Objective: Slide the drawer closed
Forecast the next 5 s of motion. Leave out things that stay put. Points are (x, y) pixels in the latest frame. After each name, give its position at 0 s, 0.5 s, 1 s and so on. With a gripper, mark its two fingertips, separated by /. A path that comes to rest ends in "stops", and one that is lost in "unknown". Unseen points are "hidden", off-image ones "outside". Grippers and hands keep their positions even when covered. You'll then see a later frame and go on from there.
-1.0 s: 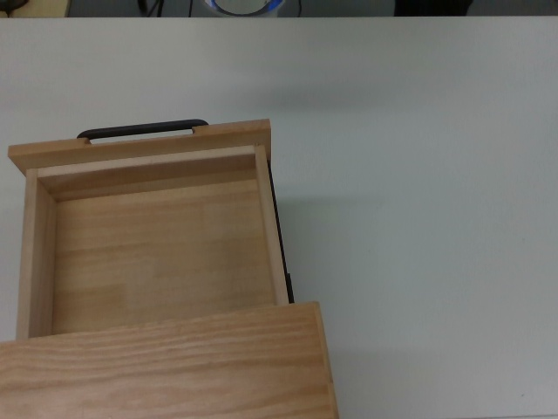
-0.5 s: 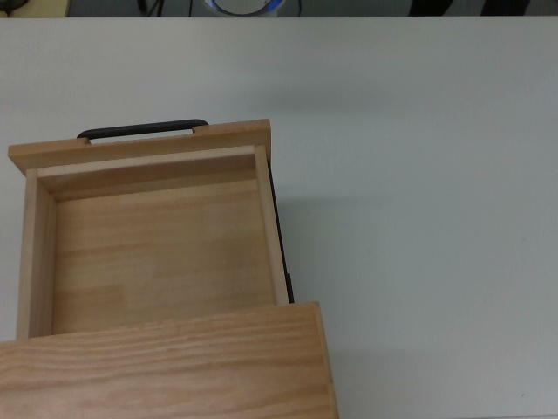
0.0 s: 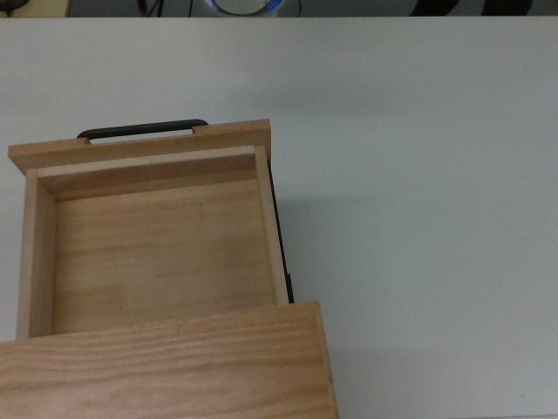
wooden drawer with black handle: (152, 234) (152, 234) (152, 234) (152, 244) (154, 278) (158, 349) (163, 395) (169, 413) stops
wooden cabinet: (166, 375) (166, 375) (166, 375) (166, 375) (166, 375) (166, 376) (167, 381) (173, 395) stops
gripper: outside (188, 29)/(189, 29) (175, 101)/(176, 101) (169, 134)/(170, 134) (167, 168)/(168, 168) (164, 242)/(164, 242) (168, 304)/(169, 304) (177, 322)/(178, 322) (175, 253)/(176, 253) (195, 95)/(195, 95) (179, 24)/(196, 26)

